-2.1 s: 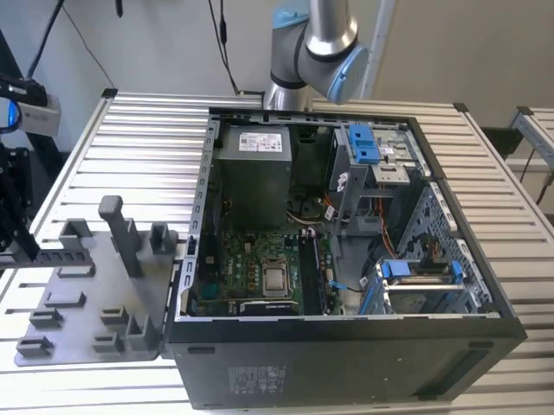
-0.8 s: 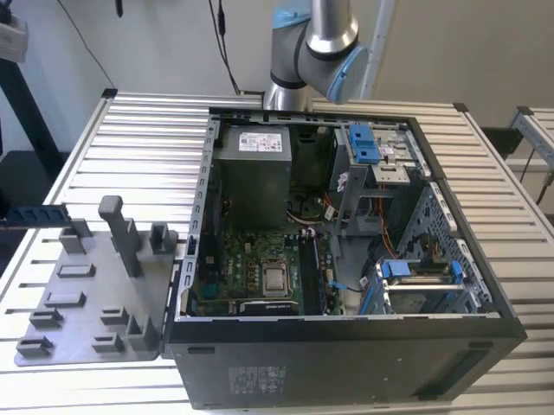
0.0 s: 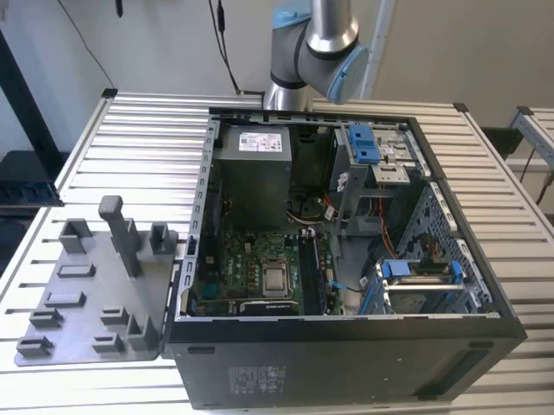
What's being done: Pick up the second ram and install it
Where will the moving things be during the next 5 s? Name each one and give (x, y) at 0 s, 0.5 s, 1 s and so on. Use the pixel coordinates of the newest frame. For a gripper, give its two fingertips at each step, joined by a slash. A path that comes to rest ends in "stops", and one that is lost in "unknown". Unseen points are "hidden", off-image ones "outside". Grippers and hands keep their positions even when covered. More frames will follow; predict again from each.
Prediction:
blue RAM stick with white label: (0, 193) (0, 193) (0, 193) (1, 193) (4, 193) (11, 193) (26, 193) (39, 193) (55, 193) (74, 193) (91, 193)
black two-finger gripper: outside outside outside outside outside outside (13, 195)/(16, 191) (24, 195)/(28, 191) (40, 195)/(44, 191) (60, 195)/(63, 191) (77, 195)/(80, 191)

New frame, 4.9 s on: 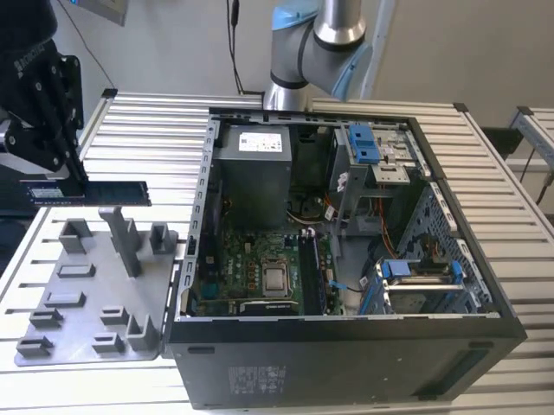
blue RAM stick with white label: (87, 193) (108, 193) (131, 193) (151, 193) (171, 193) (185, 194) (208, 194) (227, 194) (247, 194) (266, 194) (286, 194)
black two-finger gripper: (73, 195)/(76, 191) (94, 195)/(97, 191) (117, 195)/(120, 191) (137, 195)/(140, 191) (158, 195)/(160, 191) (173, 195)/(175, 191) (196, 195)/(197, 191) (216, 195)/(217, 192) (237, 195)/(237, 192) (257, 195)/(258, 192) (278, 195)/(278, 192)

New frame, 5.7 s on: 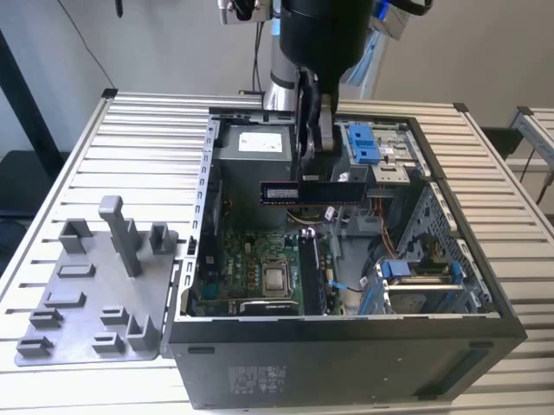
blue RAM stick with white label: (313, 194) (330, 194) (347, 194) (358, 194) (360, 194) (361, 195) (359, 190) (357, 184) (353, 175) (349, 167) (344, 159)
black two-finger gripper: (307, 195)/(307, 192) (325, 196)/(325, 192) (343, 196)/(342, 193) (355, 196)/(353, 193) (356, 196)/(355, 193) (357, 196)/(356, 193) (357, 192)/(355, 188) (354, 185)/(352, 182) (350, 176)/(348, 173) (345, 168)/(344, 165) (340, 160)/(339, 156)

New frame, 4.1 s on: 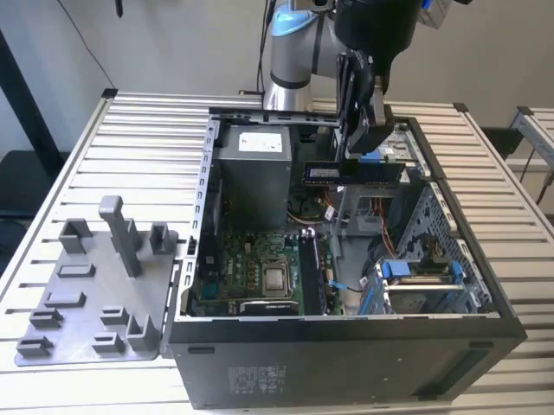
blue RAM stick with white label: (352, 174) (348, 166) (343, 157) (339, 149) (337, 141) (334, 134) stops
black two-finger gripper: (349, 175)/(347, 171) (344, 166)/(343, 163) (339, 158)/(338, 155) (335, 149)/(335, 146) (332, 141)/(331, 138) (330, 134)/(329, 132) stops

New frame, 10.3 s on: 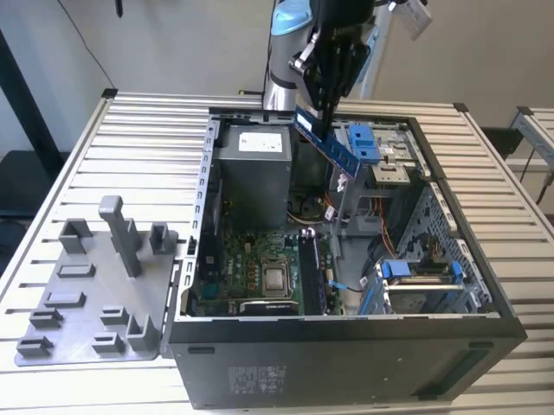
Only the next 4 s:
blue RAM stick with white label: (327, 143) (326, 144) (325, 146) (324, 150) (323, 154) (324, 158) (325, 161) (327, 164) (329, 167)
black two-finger gripper: (319, 137)/(323, 136) (318, 139)/(322, 137) (317, 141)/(322, 139) (316, 144)/(321, 142) (317, 147)/(322, 146) (318, 151)/(323, 149) (320, 153)/(325, 152) (322, 156)/(327, 154) (324, 159)/(329, 157)

